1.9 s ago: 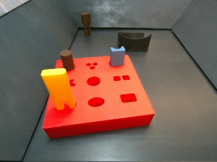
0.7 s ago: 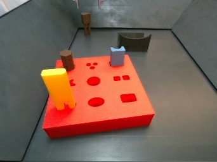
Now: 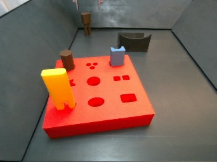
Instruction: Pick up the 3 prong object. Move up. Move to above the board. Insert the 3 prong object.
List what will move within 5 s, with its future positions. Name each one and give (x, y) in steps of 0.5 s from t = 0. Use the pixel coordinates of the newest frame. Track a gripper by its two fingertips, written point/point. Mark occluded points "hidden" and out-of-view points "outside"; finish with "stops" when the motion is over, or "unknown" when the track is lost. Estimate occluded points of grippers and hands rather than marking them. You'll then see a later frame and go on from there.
brown three-prong object: (86, 23) (86, 23) (86, 23) (85, 23) (85, 24) (85, 20) (83, 13) (82, 8) hidden hidden hidden
gripper: (99, 9)/(80, 10) (96, 11)/(77, 12) (93, 16)/(76, 18) (89, 20)/(81, 21) (89, 20)/(82, 21) (89, 17)/(81, 18) (88, 8)/(80, 9) outside outside outside outside

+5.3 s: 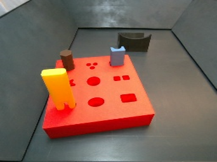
brown three-prong object: hidden hidden hidden hidden (93, 0) (88, 10) (87, 28) (88, 40) (89, 47) (89, 47) (90, 48)
gripper: outside outside outside outside outside outside (96, 24)/(82, 21) (95, 44)/(86, 40) (94, 45)/(86, 41) (93, 46)/(87, 41) (92, 48)/(86, 42)

